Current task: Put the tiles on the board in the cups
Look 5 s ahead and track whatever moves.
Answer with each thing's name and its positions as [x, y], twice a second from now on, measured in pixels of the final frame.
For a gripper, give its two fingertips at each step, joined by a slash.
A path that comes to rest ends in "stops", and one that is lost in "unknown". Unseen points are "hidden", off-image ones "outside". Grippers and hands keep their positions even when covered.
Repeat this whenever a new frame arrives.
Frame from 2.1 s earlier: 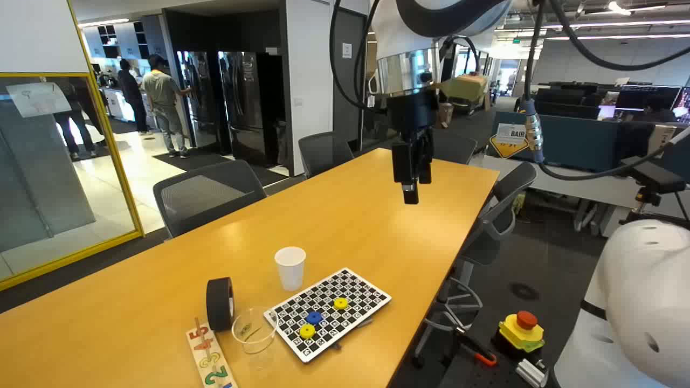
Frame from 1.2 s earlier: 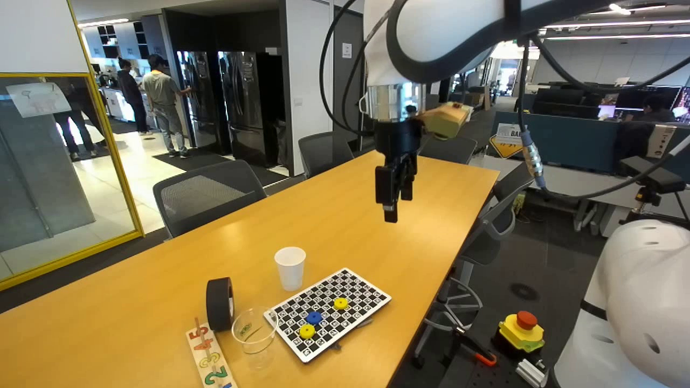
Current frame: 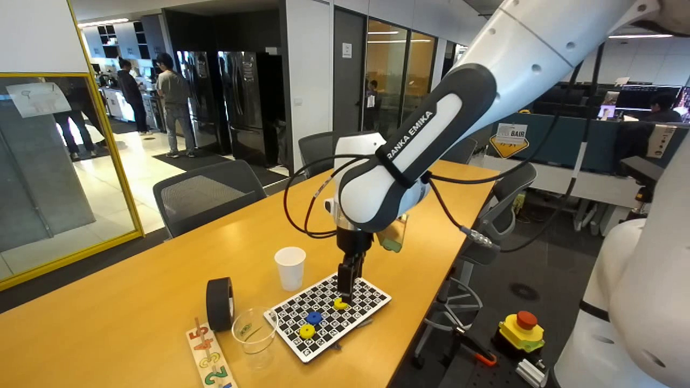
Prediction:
yellow round tile: [341, 304] [341, 304] [341, 304] [341, 304] [341, 304] [341, 303] [332, 302] [309, 301] [286, 301] [263, 308] [253, 318]
gripper: [357, 276]/[348, 300] [351, 287]/[341, 309] [349, 292]/[337, 312] [349, 294]/[337, 314] [348, 292]/[335, 311] [346, 295]/[336, 311] [343, 296]/[336, 305] [336, 293]/[327, 302] [302, 290]/[291, 301] [264, 301]/[251, 314] [256, 313]/[242, 326]

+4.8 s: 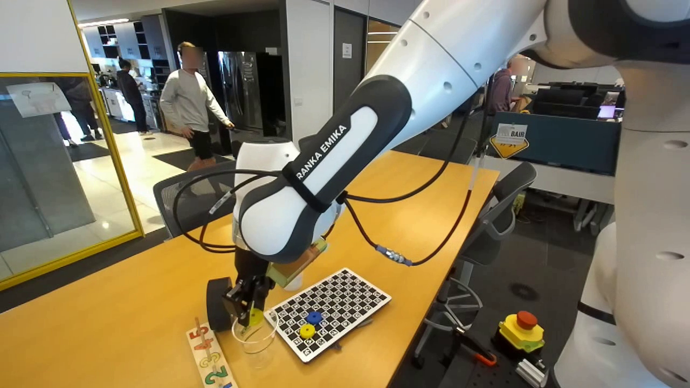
yellow round tile: [253, 317] [251, 321] [255, 333] [259, 345] [263, 356] stops
gripper: [257, 309]/[244, 322] [256, 315]/[243, 327] [268, 304]/[244, 324] [285, 292]/[250, 311] [317, 300]/[276, 309] [330, 309]/[290, 308] [330, 315]/[297, 305] [332, 316]/[301, 308] [329, 319]/[298, 312] stops

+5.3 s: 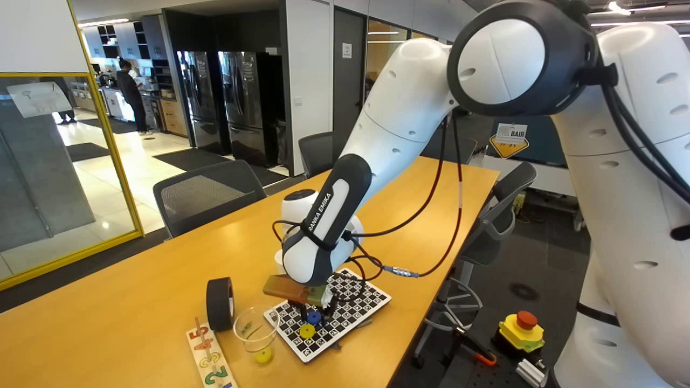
blue round tile: [314, 318] [313, 316] [306, 284] [300, 252] hidden hidden hidden hidden hidden hidden hidden
gripper: [325, 323]/[305, 319] [321, 321]/[307, 318] [319, 288]/[305, 285] [307, 256]/[292, 253] [299, 252]/[285, 250] [298, 254]/[283, 252] [302, 251]/[272, 249] [313, 269]/[276, 274] [335, 297]/[300, 317] [326, 306]/[296, 329] [323, 313]/[297, 335]

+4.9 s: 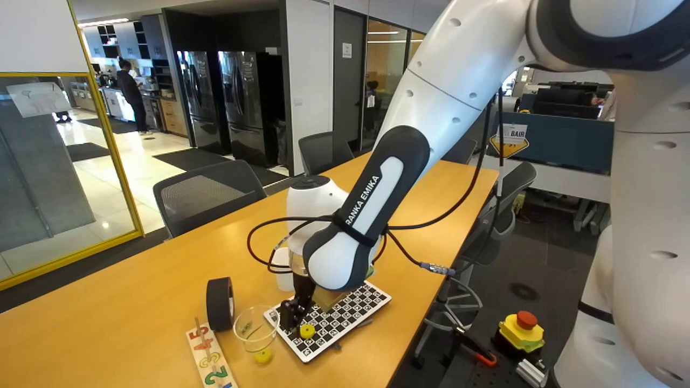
yellow round tile: [306, 331] [306, 331] [306, 331] [306, 331] [306, 331] [306, 331] [307, 330] [306, 322] [299, 303] [275, 293] [256, 310]
gripper: [324, 311]/[297, 334] [318, 313]/[293, 335] [319, 315]/[294, 337] [322, 318]/[297, 339] [322, 319]/[297, 340] [322, 319]/[297, 340] [319, 321]/[297, 339] [314, 324]/[303, 334] [308, 297]/[295, 304] [279, 290]/[263, 297] [264, 307]/[247, 315]

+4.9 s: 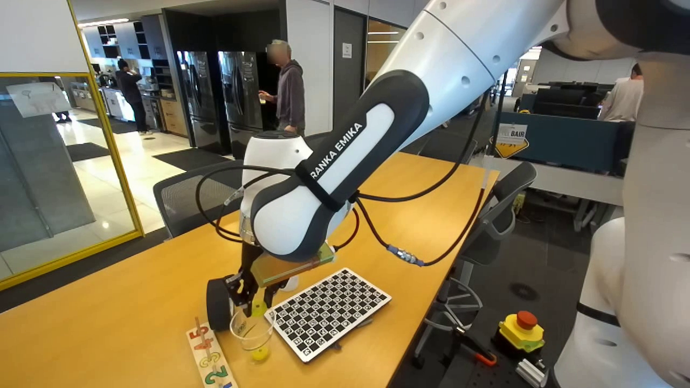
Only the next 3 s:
yellow round tile: [258, 308] [252, 315] [251, 338] [252, 348] stops
gripper: [266, 304]/[248, 312] [261, 312]/[243, 319] [265, 312]/[240, 323] [289, 286]/[249, 303] [352, 258]/[313, 282] [428, 221]/[405, 252] [490, 198]/[471, 220]

